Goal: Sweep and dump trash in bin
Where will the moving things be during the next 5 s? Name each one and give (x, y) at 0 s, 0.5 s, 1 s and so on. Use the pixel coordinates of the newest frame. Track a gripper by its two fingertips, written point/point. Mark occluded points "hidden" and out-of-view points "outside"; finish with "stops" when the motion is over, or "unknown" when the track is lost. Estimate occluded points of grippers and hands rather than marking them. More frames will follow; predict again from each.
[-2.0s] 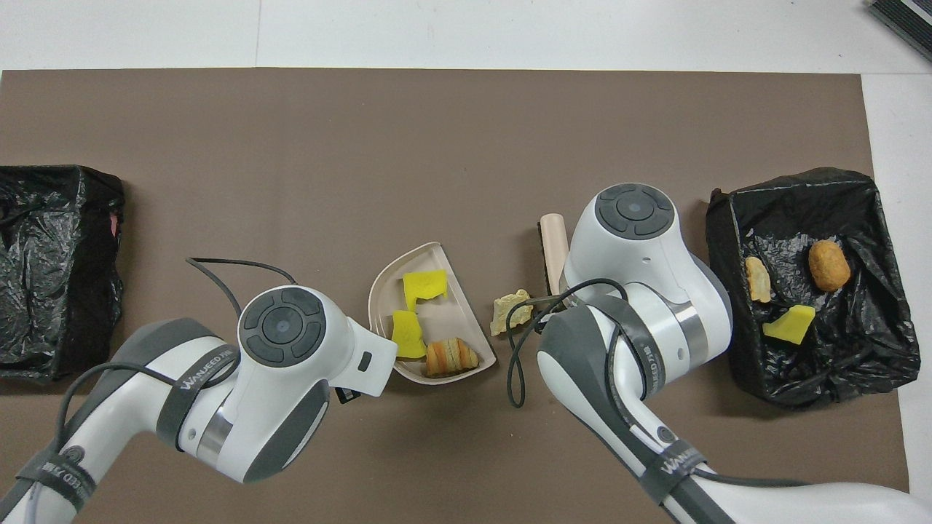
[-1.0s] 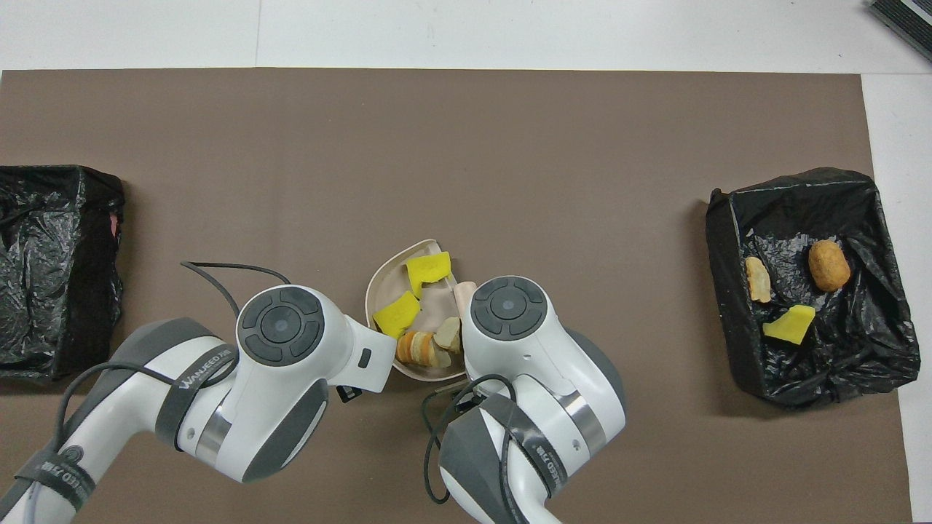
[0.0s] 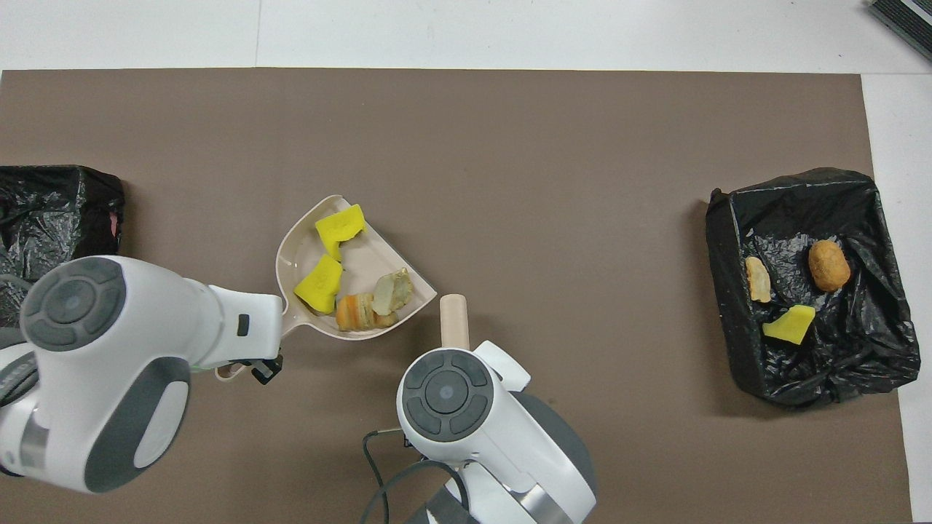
beige dustpan: (339, 279) (263, 271) (51, 241) (0, 254) (0, 298) hidden hidden hidden hidden (3, 207) (35, 180)
beige hand brush: (456, 386) (453, 390) (421, 424) (417, 428) stops
yellow sponge piece: (339, 227) (261, 216) (12, 178) hidden hidden (6, 247) (4, 250) (0, 262) stops
yellow and green sponge piece: (319, 284) (246, 277) (18, 248) hidden hidden hidden hidden hidden (42, 234) stops
orange striped bread piece: (360, 311) (294, 301) (72, 255) hidden hidden hidden (3, 292) stops
pale food scrap: (392, 293) (325, 274) (92, 210) (0, 229) hidden (45, 319) stops
robot's left gripper: (270, 349)/(256, 334) (130, 344)/(111, 333) outside outside outside outside outside outside outside outside (105, 248)/(79, 242)
robot's right gripper: (473, 437)/(455, 438) (459, 454)/(441, 454) (435, 468)/(419, 469) (430, 469)/(414, 469) (434, 467)/(415, 467) (438, 442)/(397, 441) (502, 361)/(440, 344) (633, 297)/(565, 264) (740, 266)/(662, 244) (772, 235)/(689, 220) (779, 231)/(695, 216)

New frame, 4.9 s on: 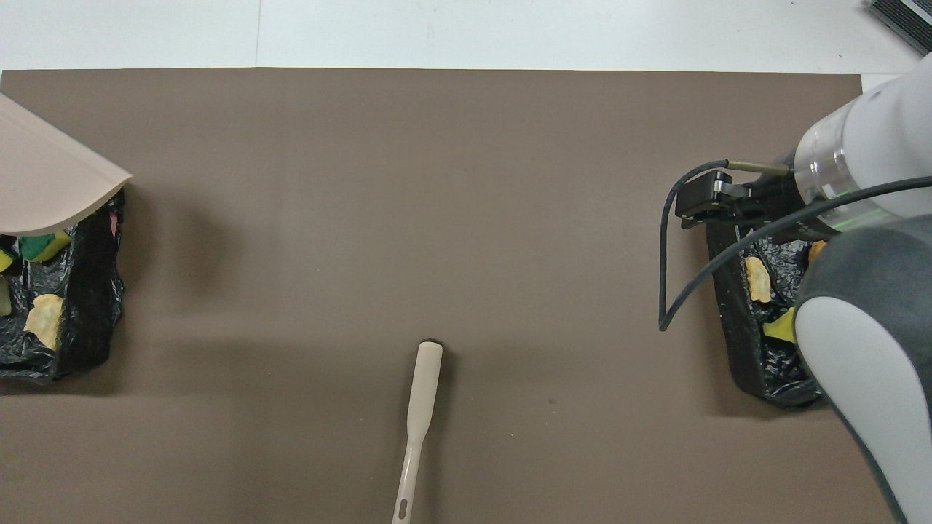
beige dustpan: (22, 182) (143, 163) (384, 170) (436, 206) (439, 217) stops
robot's left gripper: (72, 249)/(45, 241) (327, 240)/(305, 237) (427, 263)/(408, 261) (436, 275)/(418, 273) (450, 279)/(423, 280) (421, 256)/(365, 261) (280, 263)/(216, 265) (156, 286)/(88, 286) (90, 275)/(14, 276) (29, 254)/outside (43, 253)/outside
robot's right gripper: (776, 232)/(692, 217) (799, 229)/(715, 212) (822, 241)/(738, 223) (831, 244)/(747, 229) (834, 260)/(750, 245) stops

